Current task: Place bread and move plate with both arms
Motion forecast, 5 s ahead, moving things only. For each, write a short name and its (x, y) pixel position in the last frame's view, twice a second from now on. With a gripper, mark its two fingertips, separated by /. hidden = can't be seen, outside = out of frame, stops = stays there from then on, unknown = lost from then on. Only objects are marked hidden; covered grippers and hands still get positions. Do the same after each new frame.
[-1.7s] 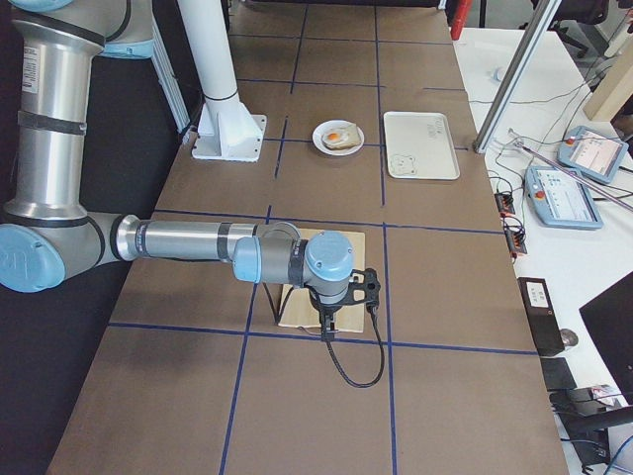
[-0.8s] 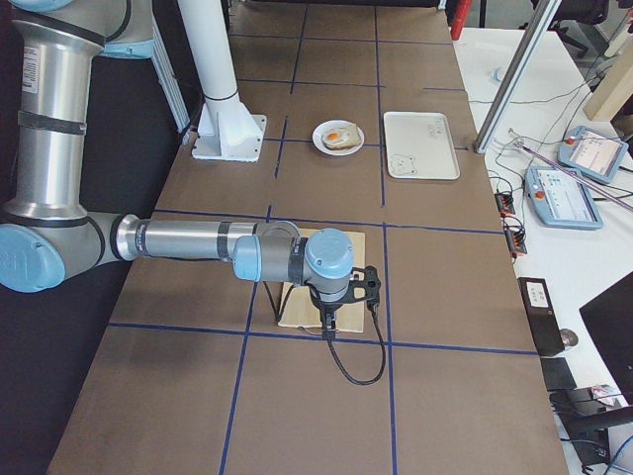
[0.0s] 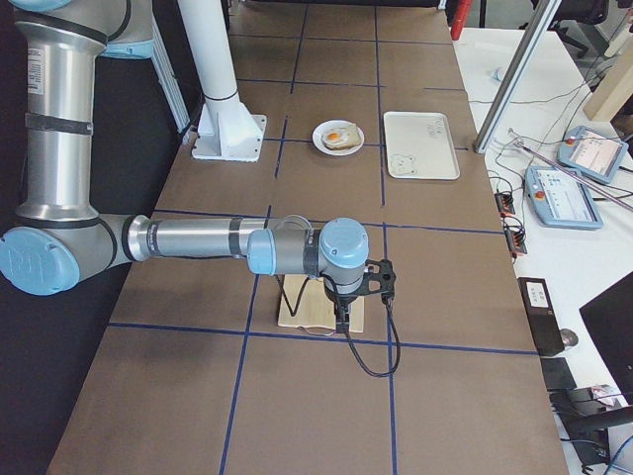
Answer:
robot's right gripper: (342, 289)/(342, 325) (344, 283)/(342, 318) (348, 262)/(345, 294) (339, 258)/(335, 287) (333, 266)/(330, 293) (330, 264)/(328, 291) (328, 267)/(326, 291) (327, 270)/(325, 292) (328, 270)/(326, 292) (328, 275)/(326, 290) (328, 280)/(327, 283)

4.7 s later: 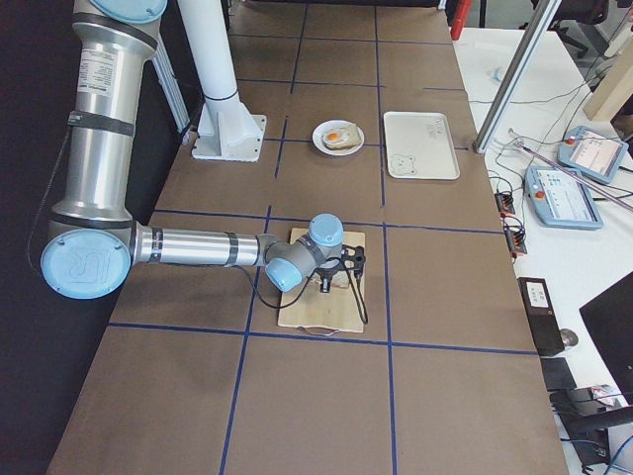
bread slice: (331, 275) (332, 272) (341, 236) (351, 196) (346, 159) (342, 132) stops
robot's right gripper: (328, 279)/(327, 286) (328, 278)/(328, 280) (331, 252)/(331, 254) (348, 202)/(348, 204) (357, 145)/(357, 147) (343, 119)/(343, 121) (340, 126)/(340, 127) (342, 132)/(342, 133) (341, 136)/(341, 137) (342, 136)/(341, 141) (351, 124)/(349, 145)

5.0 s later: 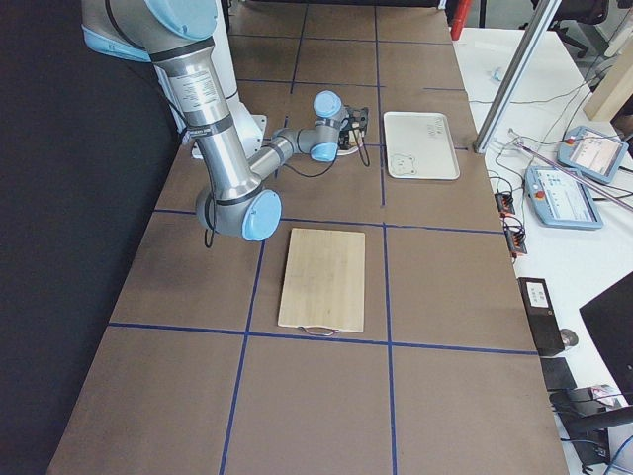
robot's left gripper: outside outside (359, 2)/(360, 6) (363, 27)/(365, 29) (364, 56)/(369, 53) (355, 84)/(360, 81) (343, 104)/(346, 103) (335, 115)/(338, 113) (333, 120)/(335, 118) (333, 122)/(335, 121) (334, 126)/(336, 125)
robot's right gripper: (351, 124)/(349, 145) (365, 128)/(362, 151) (367, 138)/(367, 159) (365, 157)/(370, 175) (369, 177)/(378, 196) (368, 186)/(377, 209) stops

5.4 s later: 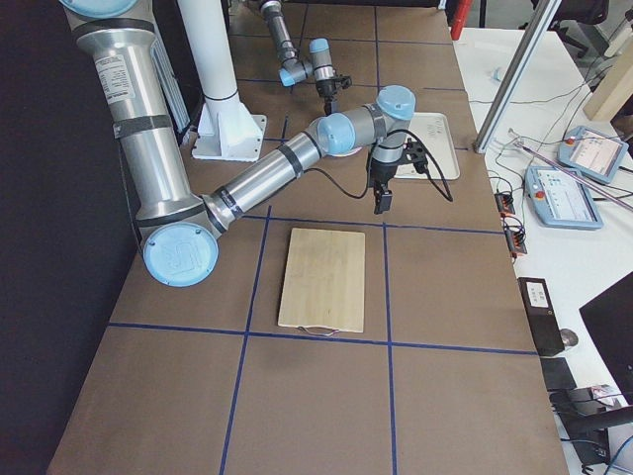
white plate with egg toast: (338, 138) (346, 133) (353, 128) (371, 127) (398, 131) (419, 134) stops
robot's left gripper: (335, 127)/(336, 126) (336, 126)/(336, 126) (342, 122)/(343, 122) (364, 112)/(364, 111) (394, 118)/(394, 117) (404, 125)/(404, 125) (404, 127)/(408, 125) (396, 116)/(409, 109) (392, 77)/(404, 75) (384, 29)/(390, 32) outside/(375, 8)
robot's right gripper: (371, 188)/(378, 213) (373, 189)/(380, 214) (372, 193)/(377, 219) (371, 200)/(375, 227) (363, 220)/(369, 248) (351, 240)/(359, 270) (351, 242)/(359, 273) (351, 245)/(358, 276) (350, 251)/(357, 282) (348, 269)/(355, 302) (332, 294)/(337, 329)

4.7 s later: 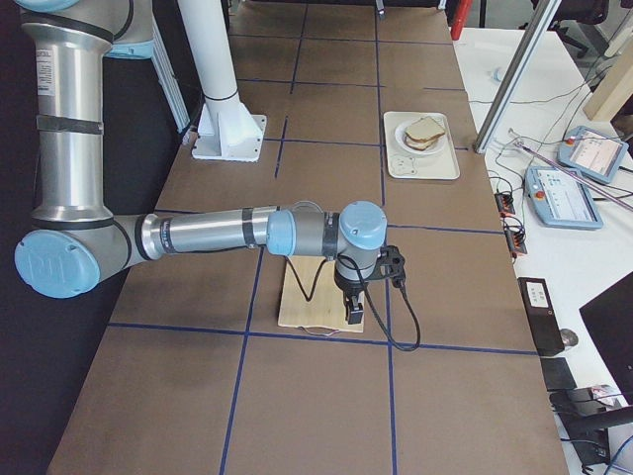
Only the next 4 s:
robot's left gripper: (380, 13)/(382, 19) outside/(367, 1) outside outside/(348, 1) outside/(346, 0) outside stops
robot's right gripper: (343, 284)/(349, 318) (326, 298)/(330, 333) (324, 300)/(327, 335) (324, 300)/(327, 335) (325, 298)/(328, 334) (324, 300)/(326, 336) (324, 304)/(325, 340) (330, 301)/(329, 337) (332, 301)/(331, 337)

